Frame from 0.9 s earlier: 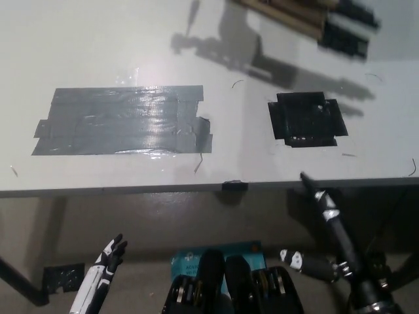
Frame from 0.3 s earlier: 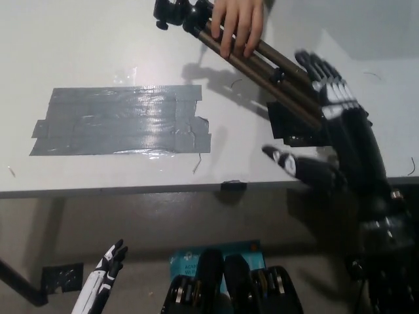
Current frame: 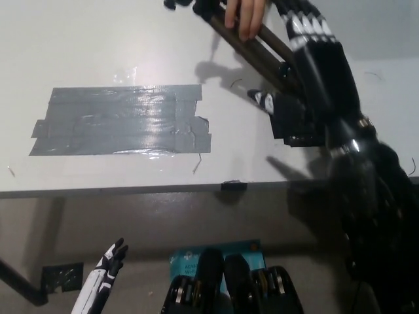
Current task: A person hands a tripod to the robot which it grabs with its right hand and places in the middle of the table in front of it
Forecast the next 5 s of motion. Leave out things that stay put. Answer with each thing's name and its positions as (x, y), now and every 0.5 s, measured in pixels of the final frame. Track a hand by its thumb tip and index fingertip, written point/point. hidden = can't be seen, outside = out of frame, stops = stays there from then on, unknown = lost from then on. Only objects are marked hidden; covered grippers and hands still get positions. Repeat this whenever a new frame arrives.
folded bronze and black tripod: (272, 58) (272, 49) (274, 51) (275, 45) (278, 54) (290, 52) (303, 89) (302, 110) (298, 116) stops
left robot hand: (127, 246)/(122, 239) (128, 239)/(123, 232) (128, 245)/(124, 238) (131, 256)/(127, 249) (138, 262)/(134, 256) (140, 268)/(136, 261) (141, 261)/(136, 254) (141, 256)/(137, 249) (142, 248)/(138, 240) (144, 235)/(140, 228) (143, 232)/(139, 224)
right robot hand: (248, 93)/(270, 0) (272, 88)/(285, 5) (275, 85)/(290, 8) (268, 61)/(280, 15) (270, 67)/(280, 11) (274, 58)/(282, 14) (282, 96)/(287, 47) (279, 118)/(278, 67) (267, 100)/(260, 31) (252, 66)/(274, 0) (275, 184)/(321, 74)
human hand: (249, 27)/(252, 37) (239, 20)/(242, 27) (237, 25)/(240, 28) (240, 42)/(246, 27) (247, 54)/(253, 36) outside outside outside outside outside outside

